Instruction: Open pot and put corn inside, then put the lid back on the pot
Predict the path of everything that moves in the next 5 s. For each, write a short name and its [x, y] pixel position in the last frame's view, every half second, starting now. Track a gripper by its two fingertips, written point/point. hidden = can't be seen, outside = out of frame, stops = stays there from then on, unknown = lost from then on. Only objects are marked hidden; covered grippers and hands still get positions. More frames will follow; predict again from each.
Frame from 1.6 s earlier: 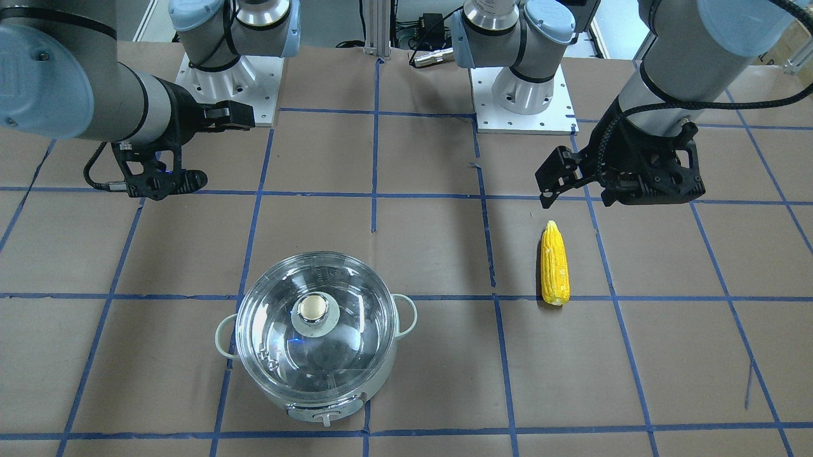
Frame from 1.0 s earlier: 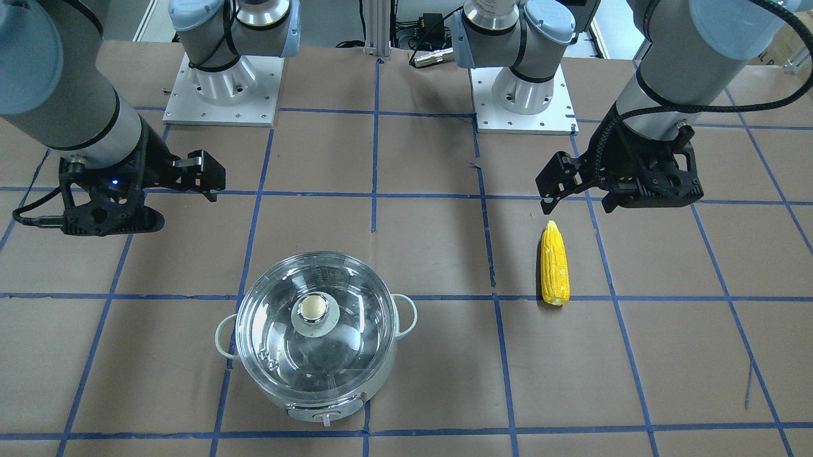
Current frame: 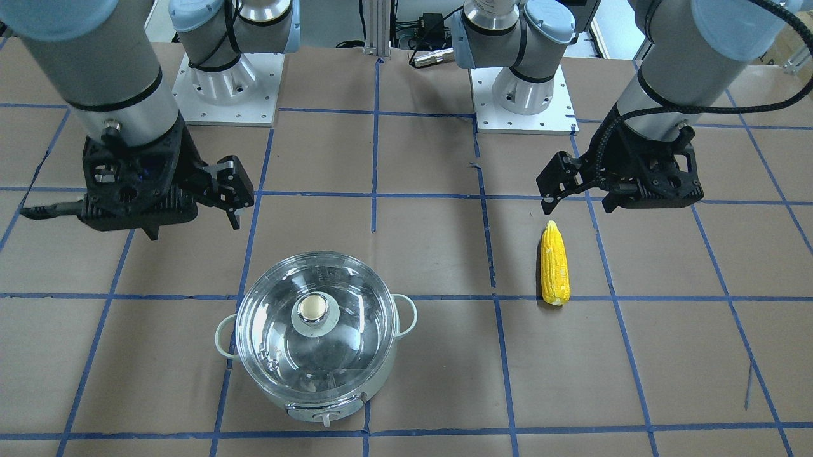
robot's left gripper: [607, 212]/[551, 213] [613, 221]/[558, 218] [599, 243]/[547, 238] [600, 251]/[551, 244] [605, 260]/[557, 251] [592, 262]/[547, 252] [586, 265]/[542, 256] [581, 270]/[538, 261] [577, 273]/[535, 265] [575, 274]/[534, 265] [567, 277]/[538, 271]
robot's right gripper: [239, 209]/[165, 218] [217, 181]/[145, 189] [209, 167]/[139, 173] [209, 167]/[140, 171] [210, 194]/[141, 196] [247, 260]/[180, 264] [297, 293]/[233, 298] [322, 309]/[260, 313] [337, 315]/[278, 319] [338, 316]/[280, 320] [333, 317]/[286, 321]

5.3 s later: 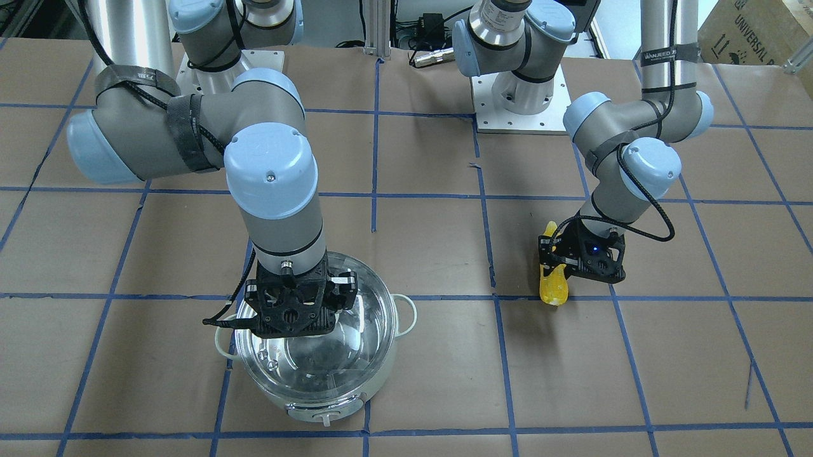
glass pot lid: [315, 325] [313, 324] [311, 323] [286, 321] [252, 319] [186, 315] [120, 311] [64, 307] [65, 306] [65, 304] [86, 304]
yellow corn cob: [553, 264] [568, 250] [583, 236] [562, 224] [527, 213] [483, 228] [438, 243] [397, 260] [376, 287] [354, 315] [337, 335]
robot's left gripper: [564, 276]/[544, 272] [577, 267]/[566, 265] [592, 252]/[582, 252] [569, 235]/[558, 236] [510, 226]/[500, 228] [474, 236]/[464, 238] [438, 256]/[428, 258] [409, 274]/[399, 276] [370, 296]/[359, 299] [359, 304]/[338, 311] [382, 294]/[327, 308]
robot's right gripper: [330, 318]/[289, 321] [326, 319]/[295, 321] [325, 318]/[292, 321] [309, 305]/[272, 310] [217, 304]/[176, 311] [134, 309]/[90, 315] [74, 300]/[30, 303] [65, 297]/[21, 300] [65, 297]/[22, 300] stops

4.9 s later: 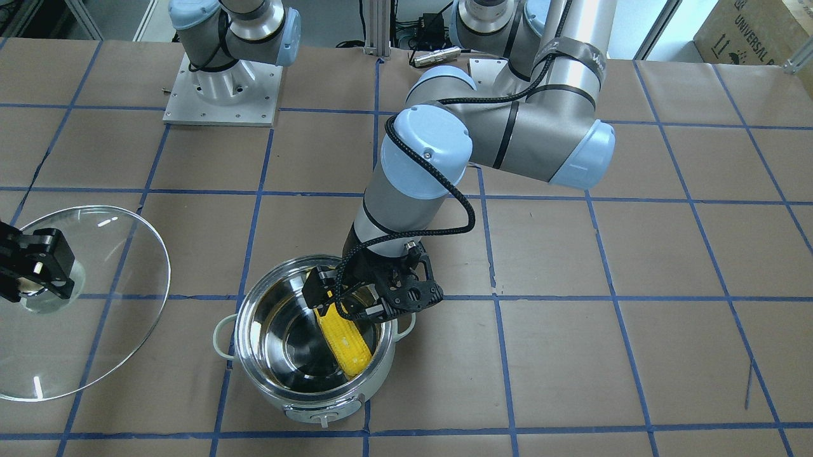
glass pot lid: [66, 303] [134, 306] [202, 308] [264, 310] [287, 309] [305, 310] [313, 315] [316, 318] stops
yellow corn cob: [339, 334] [332, 337] [324, 340] [318, 343] stops
robot's left gripper: [376, 295]/[324, 311] [431, 288]/[373, 289] [540, 249]/[487, 247] [608, 213]/[557, 216] [626, 207]/[571, 211] [601, 206]/[545, 209] [595, 205]/[538, 207] [593, 205]/[537, 207] [596, 197]/[539, 199] [595, 198]/[539, 200] [593, 203]/[537, 205]
robot's right gripper: [67, 292]/[24, 295] [110, 293]/[67, 296] [224, 304]/[184, 305] [290, 298]/[254, 302] [311, 298]/[277, 303] [321, 305]/[289, 309] [328, 309]/[296, 314] [329, 312]/[297, 317] [329, 314]/[297, 319] [329, 315]/[297, 320] [331, 320]/[290, 327]

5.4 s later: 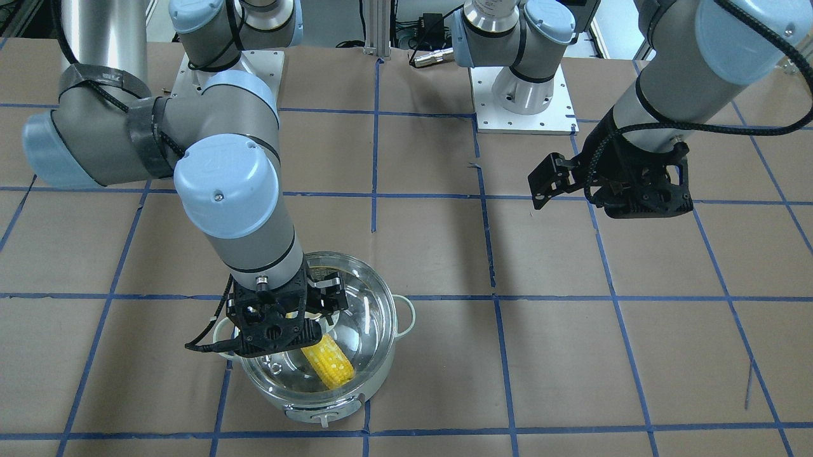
robot's right gripper: [328, 320]/[277, 330] [301, 329]/[240, 339] [255, 324]/[184, 332] [201, 276]/[122, 287] [206, 183]/[131, 194] [213, 149]/[142, 157] [212, 139]/[141, 145] [213, 139]/[141, 145] [222, 146]/[155, 152] [229, 165]/[165, 171] [230, 169]/[166, 174]

